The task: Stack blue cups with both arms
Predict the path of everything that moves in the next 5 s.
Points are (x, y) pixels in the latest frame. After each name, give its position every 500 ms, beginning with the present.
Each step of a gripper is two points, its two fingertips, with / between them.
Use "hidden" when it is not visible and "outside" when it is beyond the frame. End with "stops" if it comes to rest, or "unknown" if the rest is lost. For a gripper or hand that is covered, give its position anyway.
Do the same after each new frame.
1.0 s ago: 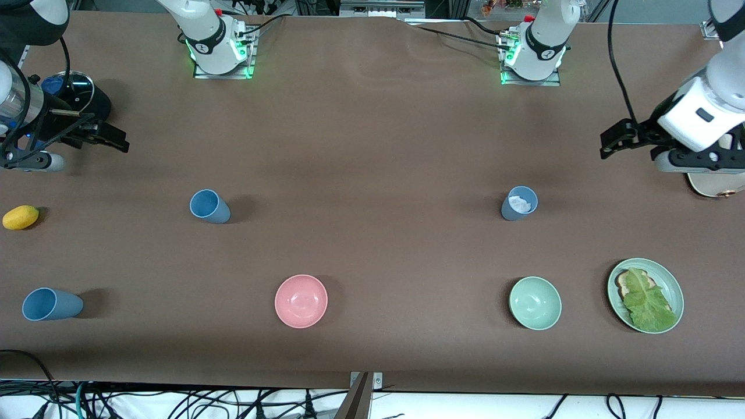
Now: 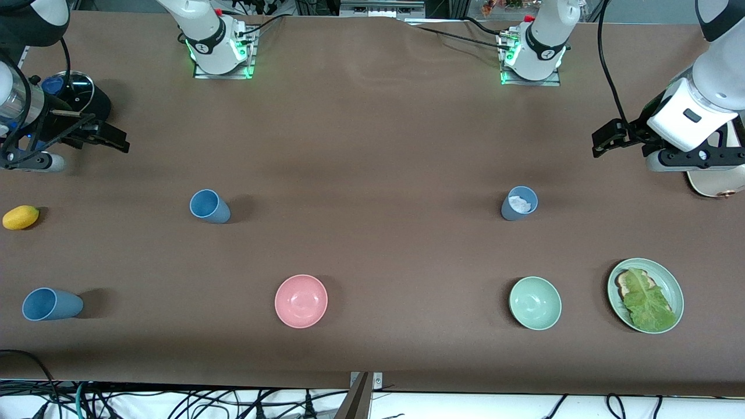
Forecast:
blue cup with white interior: (519, 204) (519, 204) (519, 204) (519, 204) (519, 204) (519, 204) (513, 203) (478, 200) (418, 194) (396, 197) (396, 197)
plain blue cup: (209, 206) (209, 206) (209, 206) (209, 206) (209, 206) (209, 206) (209, 206) (209, 206) (209, 206) (216, 207) (248, 211)
robot's left gripper: (595, 153)/(641, 152) (594, 153)/(640, 153) (580, 154)/(624, 154) (551, 187)/(590, 190) (523, 192)/(557, 197) (519, 199)/(543, 204) (530, 205)/(532, 206) (494, 199)/(496, 199) (424, 190)/(425, 190) (403, 197)/(413, 195) (423, 187)/(456, 178)
robot's right gripper: (83, 145)/(125, 149) (83, 145)/(126, 148) (83, 145)/(126, 148) (84, 145)/(126, 148) (87, 147)/(129, 151) (123, 168)/(160, 170) (155, 198)/(187, 200) (164, 200)/(196, 202) (172, 203)/(201, 204) (193, 204)/(198, 204) (220, 212)/(222, 212)

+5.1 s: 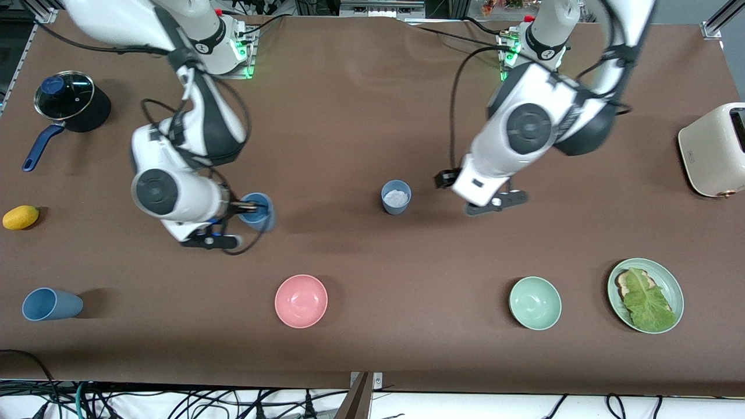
plain blue cup: (257, 212) (336, 193) (364, 187) (388, 182) (397, 183) (397, 190) stops
robot's left gripper: (444, 184)/(479, 176) (535, 182)/(575, 181) (589, 168)/(633, 174) (589, 158)/(634, 164) (599, 158)/(644, 162) (599, 157)/(644, 161) (601, 156)/(646, 160) (598, 157)/(643, 159) stops
robot's right gripper: (241, 209)/(243, 209) (323, 186)/(325, 187) (374, 166)/(376, 166) (384, 168)/(386, 169) (383, 174)/(385, 174) (377, 174)/(391, 179) (328, 189)/(360, 201) (225, 208)/(259, 217) (167, 214)/(203, 220) (134, 181)/(174, 185) (83, 142)/(124, 148)

